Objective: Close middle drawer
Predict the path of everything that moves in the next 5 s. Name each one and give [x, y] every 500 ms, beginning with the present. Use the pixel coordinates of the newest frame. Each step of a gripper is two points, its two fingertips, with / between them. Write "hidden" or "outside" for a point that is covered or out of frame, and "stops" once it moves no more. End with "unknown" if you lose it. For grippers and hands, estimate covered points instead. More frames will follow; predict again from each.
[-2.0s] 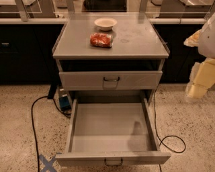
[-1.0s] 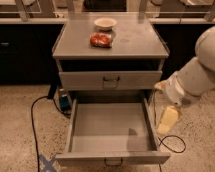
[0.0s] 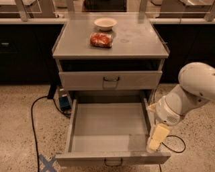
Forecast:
grey drawer with dark handle: [111, 129] [111, 129] [111, 129] [111, 129] [111, 129] [111, 129] [111, 129] [111, 125] [111, 124] [111, 122] [110, 116]
robot gripper: [147, 109]/[150, 150] [142, 124]/[141, 163] [135, 137]/[131, 171] [133, 141]/[130, 171] [133, 149]/[130, 171] [134, 159]/[131, 171] [135, 166]/[131, 171] [130, 160]/[124, 171] [128, 158]/[122, 171] [123, 151]/[118, 171] [121, 141]/[113, 171]

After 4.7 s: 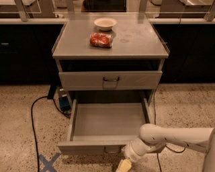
grey drawer with dark handle: [111, 121] [110, 115] [110, 115] [110, 110] [110, 107] [110, 107] [110, 107] [110, 103] [110, 100] [110, 97] [110, 95]
robot gripper: [122, 149]/[117, 171] [121, 141]/[112, 171] [121, 140]/[112, 170] [121, 132]/[112, 160] [123, 127]/[113, 155] [122, 130]/[113, 155] [121, 131]/[115, 151] [121, 125]/[114, 145] [122, 120]/[113, 142] [120, 116]/[110, 138] [119, 113]/[110, 133]

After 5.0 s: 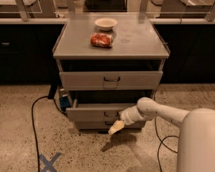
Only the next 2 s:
grey drawer with dark handle: [110, 95] [110, 92] [110, 90] [109, 90] [109, 88]
robot gripper: [119, 113]/[110, 133] [120, 110]/[110, 130] [120, 106]/[110, 126] [119, 106]/[112, 124] [119, 102]/[113, 119]

